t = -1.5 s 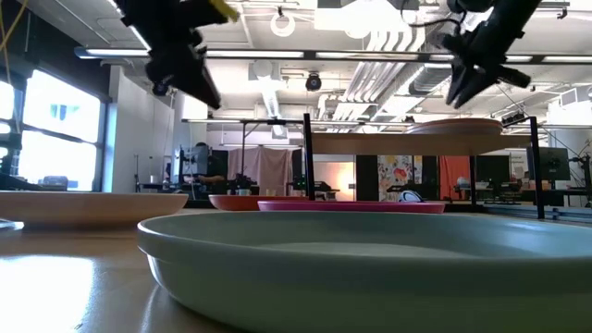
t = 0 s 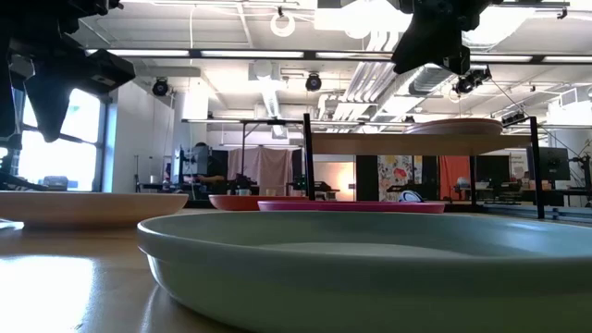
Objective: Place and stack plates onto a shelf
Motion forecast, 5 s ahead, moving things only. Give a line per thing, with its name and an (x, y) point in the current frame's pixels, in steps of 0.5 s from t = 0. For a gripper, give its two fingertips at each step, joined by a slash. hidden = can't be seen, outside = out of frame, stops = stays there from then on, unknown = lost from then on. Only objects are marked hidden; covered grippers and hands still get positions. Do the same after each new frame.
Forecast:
peach plate: hidden hidden hidden hidden (48, 184) (130, 168) (206, 158) (265, 126) (286, 102) (298, 98) (304, 98)
robot's left gripper: (51, 137)/(13, 131) (18, 207)/outside (9, 235)/outside outside (134, 141)/(134, 141) (209, 108)/(209, 108) (235, 109)/(235, 109) (260, 89)/(260, 89) (270, 63)/(270, 63) (276, 61)/(276, 61) (281, 58)/(282, 59)
robot's right gripper: (394, 66)/(396, 72) (394, 66)/(396, 73) (394, 66)/(396, 73) (393, 68)/(395, 73) (393, 68)/(395, 73) (392, 67)/(394, 75) (372, 48)/(378, 63) (359, 36)/(364, 50) (346, 65)/(350, 74) (346, 70)/(349, 76) (351, 78)/(351, 79)

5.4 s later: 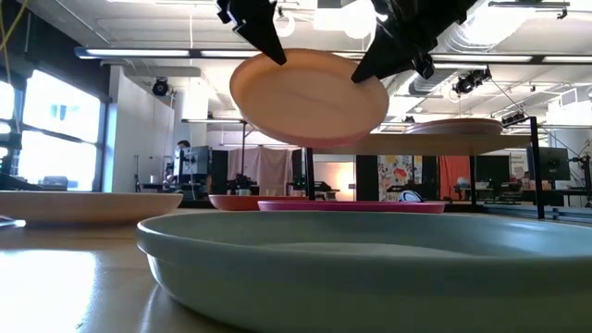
peach plate: (309, 98) (314, 82) (335, 71) (376, 75) (418, 78) (438, 88) (443, 101) (449, 115) (451, 116) (452, 118) (452, 122)
robot's left gripper: (283, 65)/(284, 65) (286, 48)/(289, 49) (266, 13)/(267, 11) (227, 35)/(225, 35) (221, 44)/(220, 46) stops
robot's right gripper: (353, 81)/(353, 81) (355, 82)/(355, 82) (369, 73)/(369, 73) (414, 60)/(414, 60) (460, 72)/(460, 72) (488, 90)/(488, 90) (493, 104)/(493, 104) (490, 110)/(490, 110) (488, 110)/(493, 111) (485, 109)/(495, 111) (494, 96)/(505, 98)

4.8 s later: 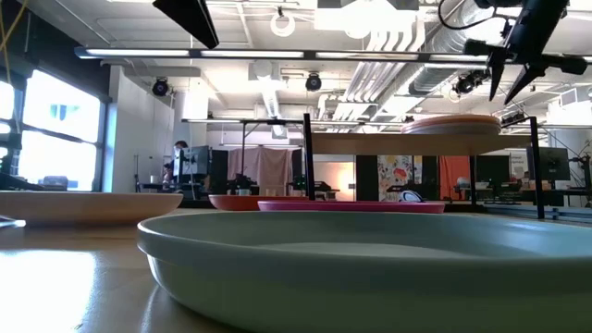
pale green plate: (379, 266) (379, 266) (379, 266) (379, 266) (379, 266) (379, 266) (379, 266) (379, 266) (379, 266) (380, 266) (394, 266)
robot's left gripper: (218, 46)/(216, 48) (201, 54)/(199, 56) (173, 92)/(171, 94) (181, 98)/(181, 100) (187, 96)/(188, 97) (188, 96)/(188, 97) (188, 96)/(188, 97) (192, 95)/(192, 95) (196, 95)/(197, 96) stops
robot's right gripper: (492, 101)/(502, 104) (477, 91)/(486, 95) (464, 62)/(469, 71) (435, 21)/(432, 36) (459, 5)/(441, 29) (529, 101)/(493, 122) outside/(543, 164) outside/(564, 180) outside/(560, 180) outside/(577, 252) outside

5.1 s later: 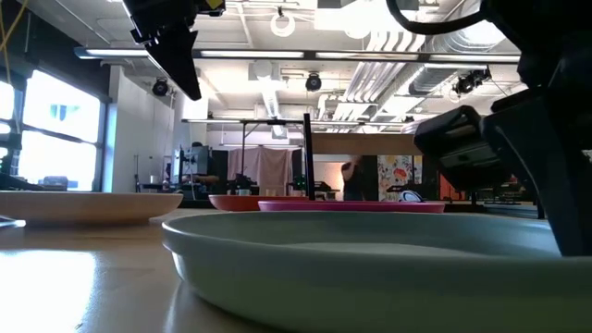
pale green plate: (398, 266) (422, 264) (429, 104) (411, 37) (406, 34) (420, 64) (445, 100) (456, 108) (455, 111) stops
robot's right gripper: outside outside outside outside outside (411, 57)/(411, 57) (424, 90)/(424, 90) (432, 103)/(432, 103) (434, 107)/(434, 107) (432, 115)/(432, 115) (432, 117)/(433, 117)

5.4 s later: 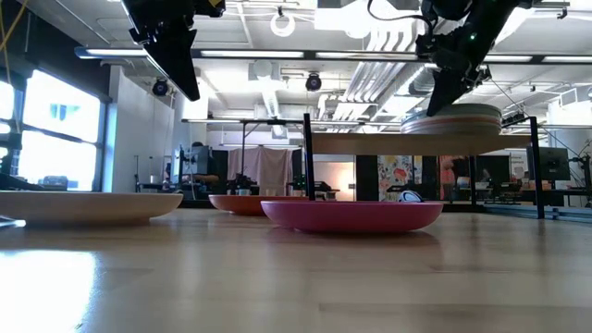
red-orange plate: (260, 204) (260, 204) (260, 204) (260, 204) (260, 204) (260, 204) (260, 204) (260, 204) (260, 204) (260, 204) (250, 196)
robot's left gripper: (197, 100)/(199, 100) (200, 103)/(202, 104) (200, 103)/(202, 104) (200, 103)/(202, 104) (200, 103)/(202, 104) (193, 114)/(194, 115) (212, 136)/(209, 140) (228, 153)/(225, 156) (234, 181)/(230, 184) (230, 202)/(226, 205) (227, 206)/(225, 208)
robot's right gripper: (429, 116)/(431, 117) (419, 111)/(423, 112) (418, 109)/(422, 109) (430, 114)/(434, 113) (433, 122)/(438, 121) (428, 100)/(432, 102) (400, 36)/(399, 46) (398, 28)/(396, 38) stops

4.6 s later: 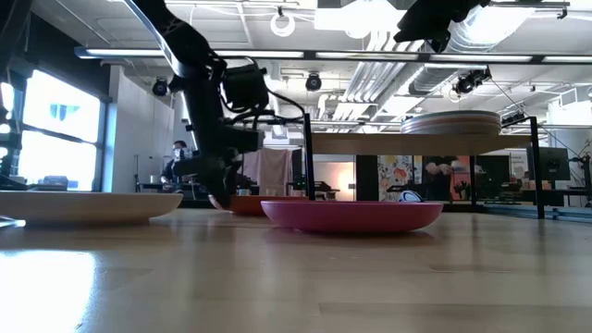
red-orange plate: (260, 204) (248, 194) (236, 183) (233, 144) (252, 94) (277, 63) (291, 52) (298, 50) (303, 49) (304, 50) (308, 51)
robot's left gripper: (231, 205)/(226, 209) (224, 206)/(223, 207) (214, 196)/(214, 196) (200, 155)/(200, 155) (216, 104)/(216, 104) (245, 83)/(245, 83) (252, 76)/(252, 76) (260, 76)/(260, 76) (263, 77)/(263, 77) (266, 75)/(264, 80) (269, 63)/(267, 74)
robot's right gripper: (398, 29)/(396, 39) (395, 28)/(394, 38) (386, 33)/(387, 43) (360, 22)/(364, 35) (352, 3)/(357, 15) (349, 16)/(356, 26) (340, 35)/(348, 44) (338, 40)/(344, 46) (341, 45)/(341, 45) (341, 50)/(342, 50) (348, 55)/(349, 55)

